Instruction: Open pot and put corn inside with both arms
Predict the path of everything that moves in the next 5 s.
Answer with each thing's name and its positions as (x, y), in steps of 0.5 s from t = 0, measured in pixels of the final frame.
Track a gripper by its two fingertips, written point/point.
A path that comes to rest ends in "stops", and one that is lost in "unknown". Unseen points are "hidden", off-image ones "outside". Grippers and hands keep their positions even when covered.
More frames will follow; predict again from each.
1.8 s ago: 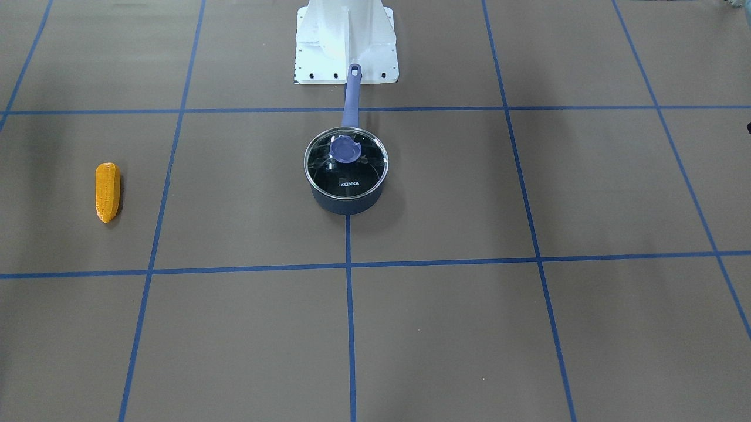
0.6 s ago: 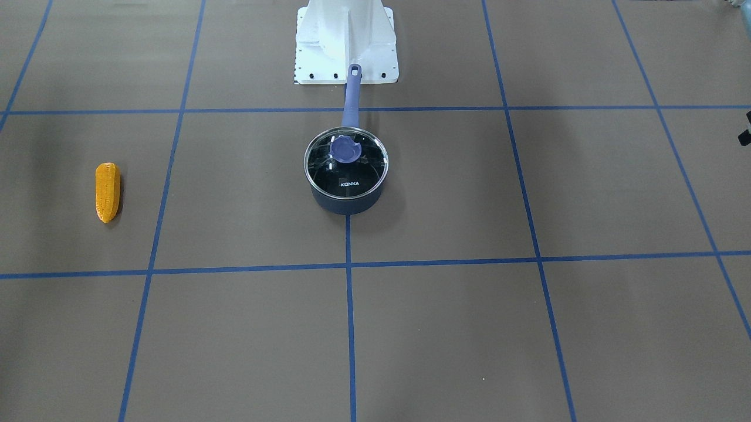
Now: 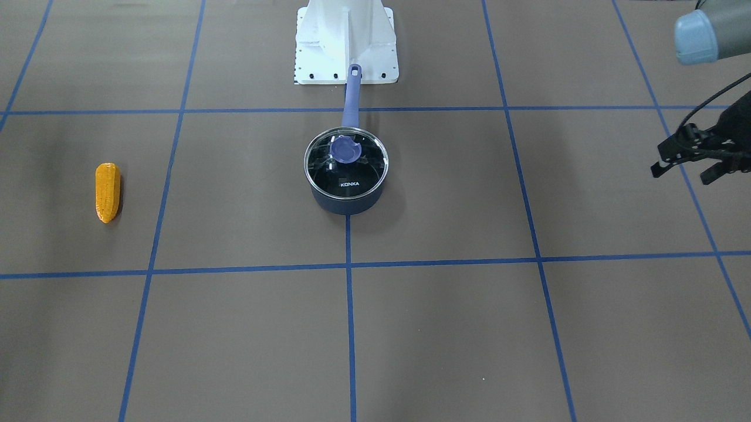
glass lid with blue knob: (346, 162) (346, 162) (346, 162) (346, 162) (346, 162) (346, 162) (346, 162) (345, 162) (355, 162) (376, 162) (397, 162)
robot's left gripper: (702, 180)/(656, 174) (603, 187)/(555, 184) (513, 172)/(463, 174) (436, 161)/(387, 160) (391, 163)/(344, 160) (374, 158)/(329, 154) (367, 161)/(324, 157) (359, 161)/(329, 159) (360, 153)/(330, 150) (375, 151)/(342, 148) (408, 153)/(373, 150)
robot's right gripper: outside (17, 184)/outside (44, 181)/outside (65, 180)/(15, 201) (91, 184)/(43, 202) (106, 179)/(61, 197) (108, 180)/(64, 197) (112, 180)/(68, 197) (117, 180)/(75, 197) (120, 174)/(79, 190) (120, 176)/(95, 186)

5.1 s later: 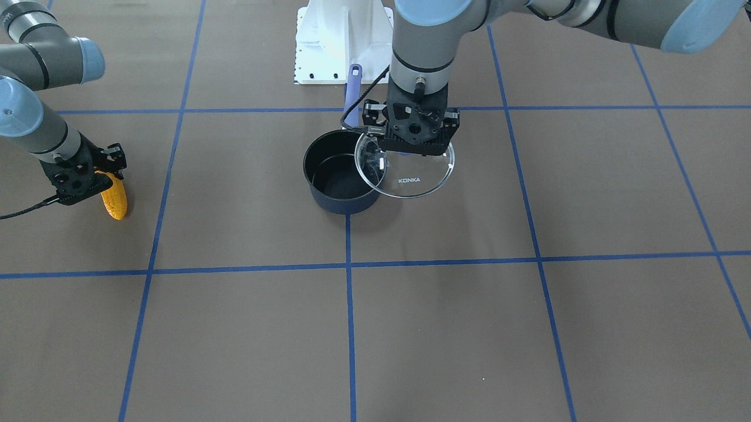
yellow corn cob: (113, 193) (142, 191) (186, 179) (258, 153) (306, 144) (324, 154) (342, 164) (355, 171) stops
glass lid with blue knob: (404, 162) (454, 169) (498, 177) (525, 186) (549, 195) (558, 202) (567, 209) (573, 217) (579, 224) (581, 227) (577, 230)
robot's left gripper: (423, 154)/(388, 151) (479, 163)/(444, 157) (516, 174)/(483, 165) (545, 183)/(513, 174) (570, 197)/(539, 186) (587, 213)/(558, 201) (590, 215)/(560, 203) (594, 218)/(565, 207) (600, 230)/(572, 219) (603, 230)/(575, 219) (612, 231)/(572, 215)
robot's right gripper: (121, 177)/(101, 186) (141, 184)/(122, 193) (189, 161)/(168, 172) (269, 132)/(250, 142) (317, 127)/(299, 136) (339, 135)/(320, 143) (350, 135)/(324, 147) (354, 133)/(315, 151) (348, 139)/(309, 157) stops

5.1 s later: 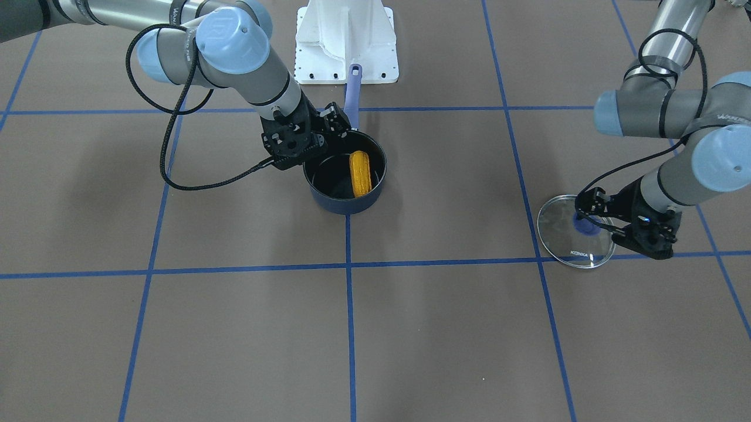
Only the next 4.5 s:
robot's left gripper: (622, 232)/(581, 216) (735, 222)/(686, 209) outside outside stops
robot's right gripper: (342, 146)/(302, 163) (319, 166)/(276, 182) (295, 185)/(250, 198) (221, 209)/(173, 217) (91, 223)/(36, 237) outside outside outside stops

